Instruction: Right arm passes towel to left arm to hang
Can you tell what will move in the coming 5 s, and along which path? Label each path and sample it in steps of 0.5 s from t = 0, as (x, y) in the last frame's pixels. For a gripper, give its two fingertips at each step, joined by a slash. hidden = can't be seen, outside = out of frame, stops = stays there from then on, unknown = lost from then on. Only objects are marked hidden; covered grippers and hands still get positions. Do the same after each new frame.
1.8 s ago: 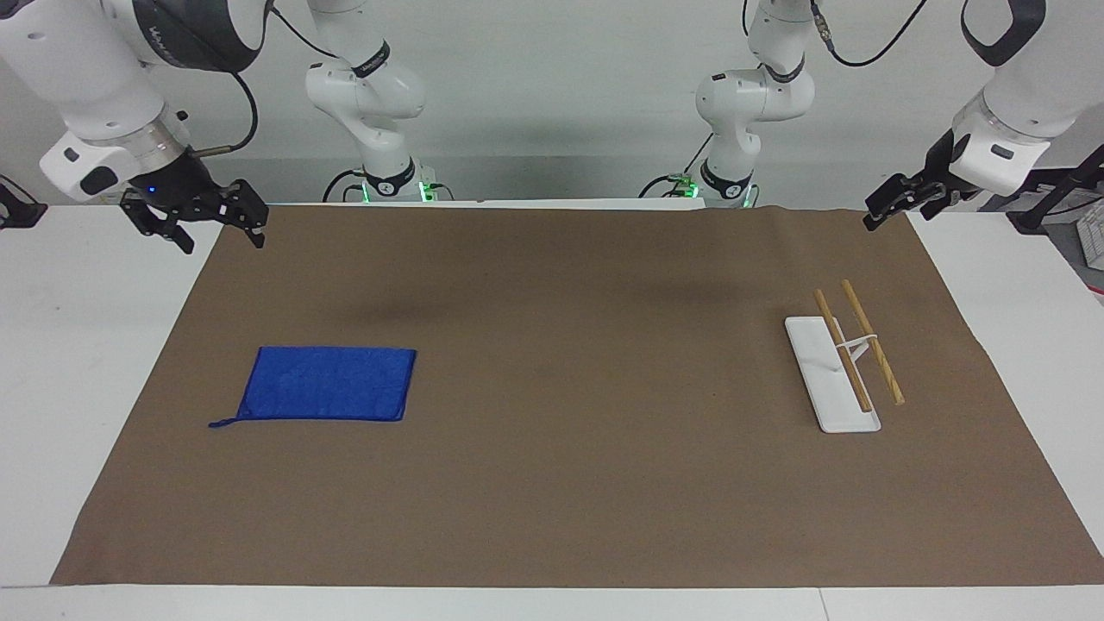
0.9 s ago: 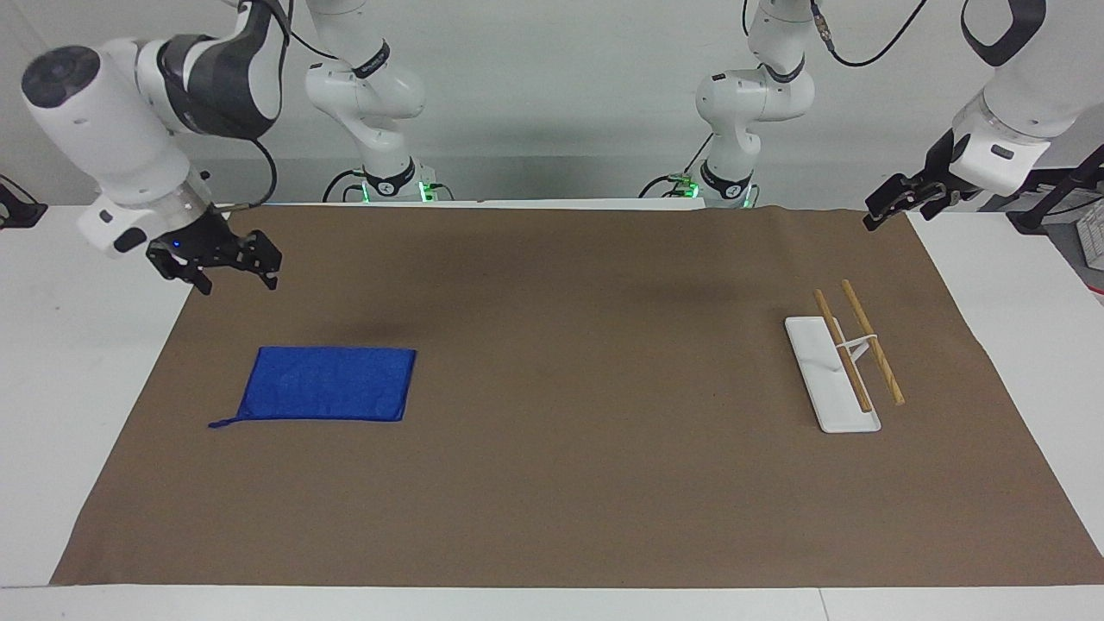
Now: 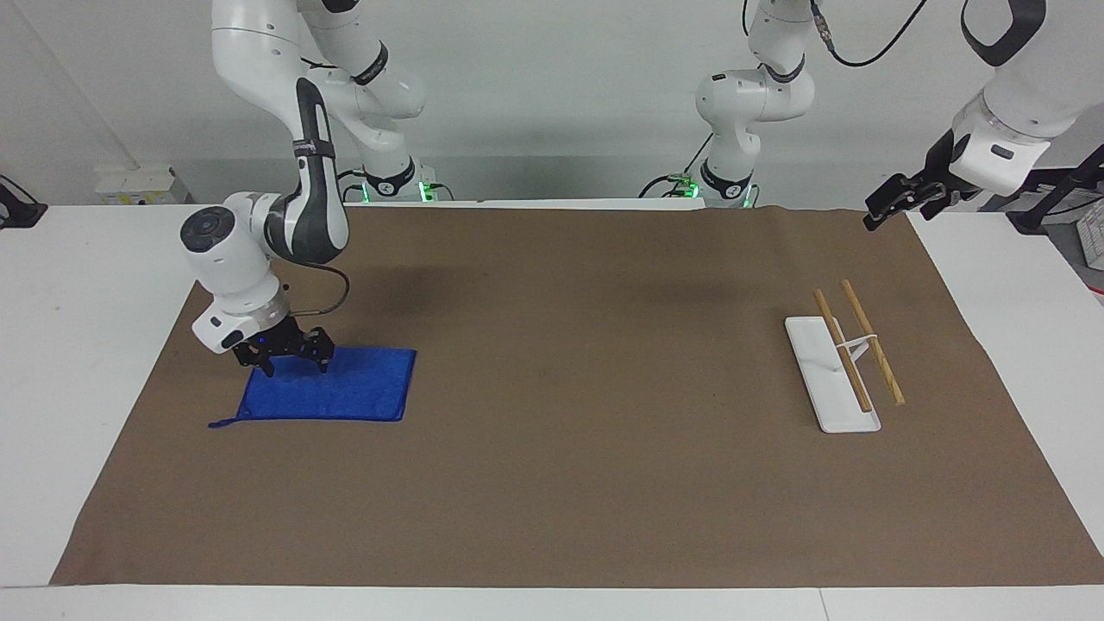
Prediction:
blue towel: (328, 383) (328, 383) (328, 383) (329, 383) (375, 370) (471, 344) (604, 307) (689, 279) (715, 255) (721, 255) (724, 255)
robot's left gripper: (872, 225)/(925, 214) (872, 225)/(925, 214) (872, 225)/(925, 214) (872, 225)/(925, 214) (872, 225)/(925, 214) (870, 225)/(924, 214) (868, 227)/(916, 210) (843, 269)/(845, 231) (827, 286)/(797, 243) (787, 268)/(765, 222) (774, 269)/(748, 223)
robot's right gripper: (272, 373)/(322, 369) (275, 382)/(323, 377) (283, 383)/(321, 379) (301, 383)/(303, 383) (348, 360)/(351, 360) (475, 317)/(477, 318) (602, 297)/(603, 298) (679, 267)/(680, 269) (704, 246)/(705, 247) (714, 243)/(716, 244) (715, 244)/(716, 245)

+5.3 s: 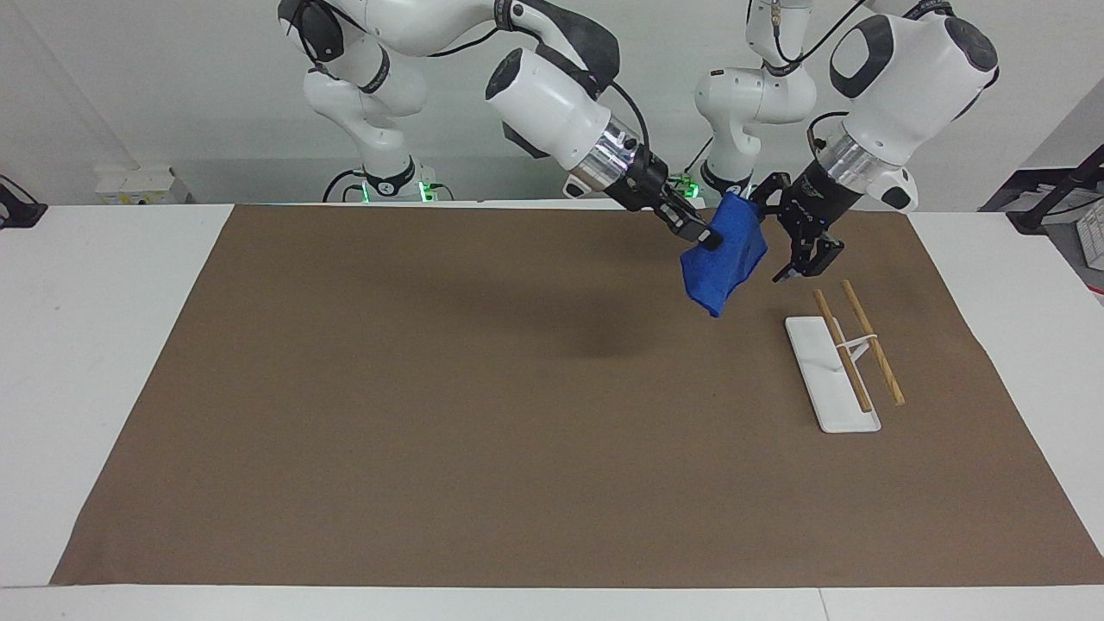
blue towel: (724, 255) (726, 254) (731, 258) (729, 257) (730, 265) (752, 295) (788, 311) (828, 336) (853, 350) (877, 352) (891, 352)
robot's left gripper: (778, 280)/(747, 235) (781, 288)/(746, 247) (757, 276)/(750, 266) (752, 271)/(752, 270) (752, 270)/(751, 269) (759, 272)/(759, 271) (817, 292)/(816, 291) (859, 326)/(859, 325) (888, 340)/(887, 340) (921, 341)/(920, 340) (952, 340)/(952, 340)
robot's right gripper: (715, 243)/(716, 245) (716, 243)/(716, 244) (716, 243)/(717, 244) (716, 243)/(717, 244) (711, 236)/(720, 249) (674, 254)/(704, 266) (550, 306)/(597, 304) (367, 298)/(423, 301) (229, 263)/(291, 269) (162, 251)/(226, 251) (187, 250)/(252, 249)

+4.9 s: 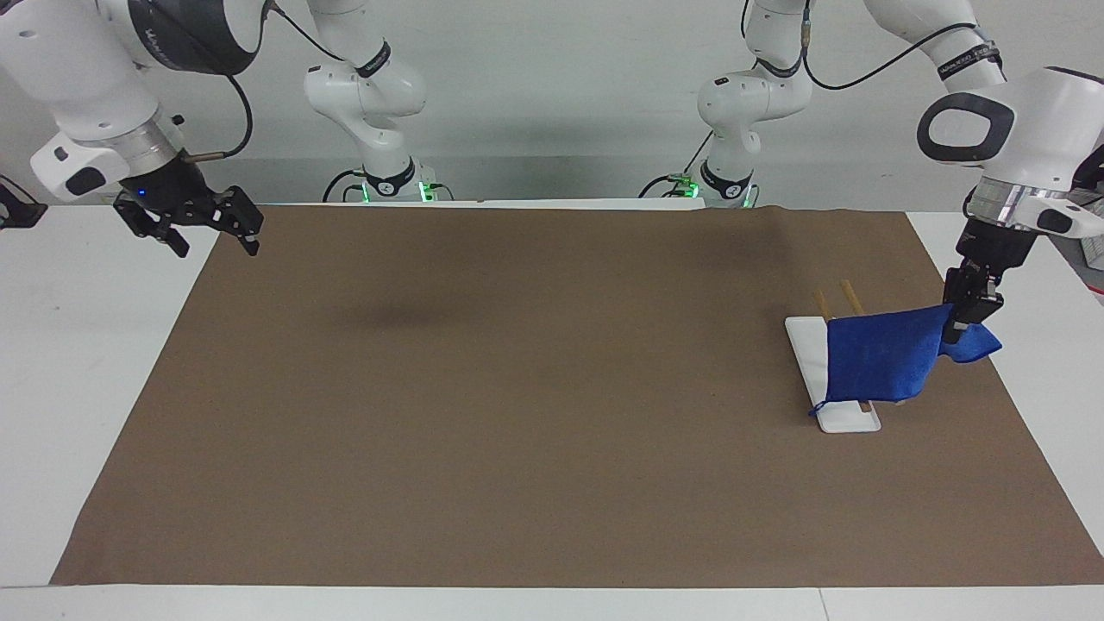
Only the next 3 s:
blue towel: (892, 352) (884, 353) (870, 355) (857, 363) stops
robot's left gripper: (951, 340)/(950, 340) (942, 341)/(941, 341) (918, 339)/(917, 338) (924, 329)/(920, 321) (971, 317)/(965, 285) (942, 277)/(973, 251) (858, 225)/(912, 212)

